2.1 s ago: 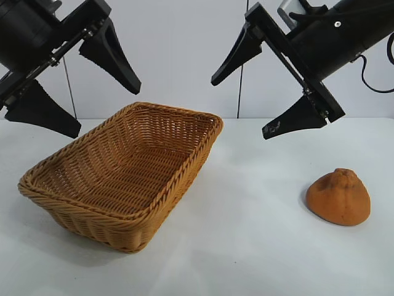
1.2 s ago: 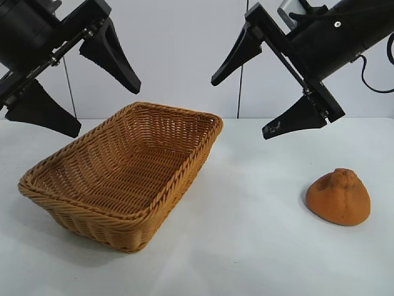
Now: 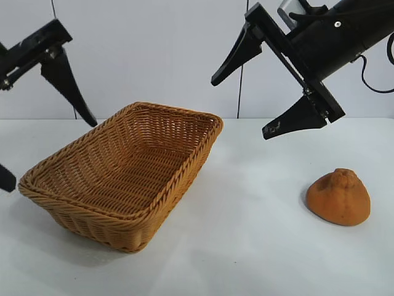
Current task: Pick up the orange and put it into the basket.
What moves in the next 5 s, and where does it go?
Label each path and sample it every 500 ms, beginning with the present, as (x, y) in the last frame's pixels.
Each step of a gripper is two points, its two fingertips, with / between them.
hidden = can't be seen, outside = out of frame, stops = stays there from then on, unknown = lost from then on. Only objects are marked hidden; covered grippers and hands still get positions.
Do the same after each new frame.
woven wicker basket: (122, 176) (122, 176) (122, 176) (122, 176) (134, 177) (143, 164) (152, 140) (175, 161) (175, 182) (172, 190) (172, 190)
robot's left gripper: (25, 184)/(78, 146) (35, 217)/(86, 173) (40, 233)/(84, 195) (60, 252)/(97, 216) (78, 233)/(83, 228) (65, 182)/(70, 178) (67, 145)/(72, 143) (93, 161)/(98, 159) (93, 193)/(98, 192) (78, 200)/(112, 190) (59, 166)/(97, 159)

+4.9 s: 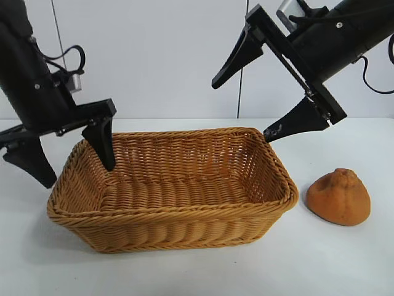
robot's left gripper: (66, 189)/(104, 180) (1, 98)/(39, 98) outside/(4, 99) outside outside stops
robot's right gripper: (223, 105)/(256, 137) (223, 105)/(256, 137) (223, 105)/(256, 137) (223, 105)/(256, 138) (223, 106)/(256, 138) (223, 106)/(256, 138) (237, 102)/(273, 129) (314, 119)/(360, 128) (349, 127)/outside (333, 184)/(375, 194) (331, 207)/(356, 214)

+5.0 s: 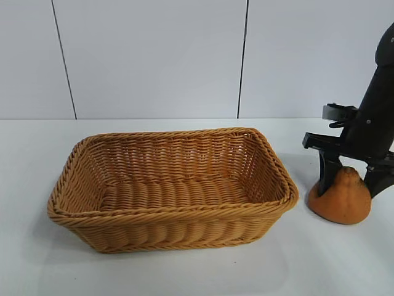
orange with knobby top: (339, 196) (348, 182) (366, 97) (297, 104) (191, 152) (177, 184) (180, 185) stops
robot's right gripper: (331, 207)/(356, 214) (343, 194)/(348, 196) (358, 106)/(364, 107) (279, 89)/(284, 90) (177, 142)/(181, 143) (159, 180)/(183, 181) (168, 131)/(207, 128) (236, 82)/(272, 82) (338, 80)/(375, 85) (377, 117)/outside outside

